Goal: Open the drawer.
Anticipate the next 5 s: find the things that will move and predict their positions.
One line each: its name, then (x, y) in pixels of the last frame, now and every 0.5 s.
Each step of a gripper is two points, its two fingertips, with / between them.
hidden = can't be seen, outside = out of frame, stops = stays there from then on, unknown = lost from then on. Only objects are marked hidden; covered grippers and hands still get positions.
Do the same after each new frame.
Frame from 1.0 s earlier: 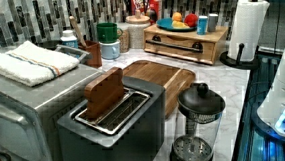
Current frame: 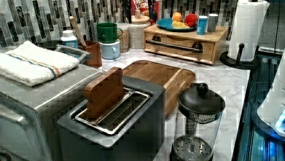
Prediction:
wooden drawer with black handle: (183, 43) (183, 43) (183, 43) (183, 43) (183, 43) (183, 43) (183, 43) (183, 43) (183, 44) (182, 44) (177, 48)
black robot gripper: (130, 23)/(151, 23) (149, 37)/(163, 32) (164, 40)/(174, 34) (165, 37)/(173, 30) (160, 35)/(167, 27) (159, 39)/(166, 30) (169, 52)/(174, 41) (172, 62)/(178, 52) (169, 63)/(177, 54) (166, 62)/(177, 55) (159, 66)/(171, 59)

